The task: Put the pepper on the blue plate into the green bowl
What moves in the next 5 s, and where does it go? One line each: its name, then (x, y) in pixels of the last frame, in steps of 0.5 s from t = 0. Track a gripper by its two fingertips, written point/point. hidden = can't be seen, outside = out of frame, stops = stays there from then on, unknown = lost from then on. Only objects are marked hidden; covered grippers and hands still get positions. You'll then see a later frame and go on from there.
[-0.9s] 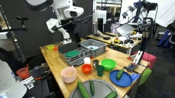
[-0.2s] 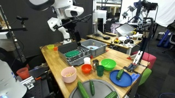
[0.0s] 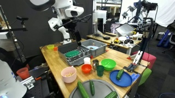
gripper: (80, 45)/(75, 40) (93, 44)/(87, 41) (102, 47)/(95, 44) (104, 47)/(96, 45) (111, 62)/(102, 60) (116, 65)/(106, 63) (116, 65)/(107, 63) (120, 70)/(110, 67) (122, 70)/(112, 69) (123, 73)/(113, 72) (124, 75)/(114, 73)

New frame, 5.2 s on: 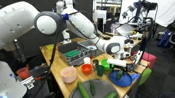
green pepper: (120, 74) (120, 74) (119, 74) (121, 73) (126, 70) (120, 60) (115, 59) (112, 61) (109, 62) (108, 64) (108, 65)
gripper: (124, 75)/(114, 73) (124, 77)/(114, 73) (122, 77)/(116, 75) (124, 76)/(120, 75) (129, 74)/(125, 73) (124, 61)/(120, 61) (108, 59)/(104, 60) (106, 60)/(103, 61) (112, 63)/(109, 65) (112, 62)/(109, 64) (111, 64)/(107, 66)

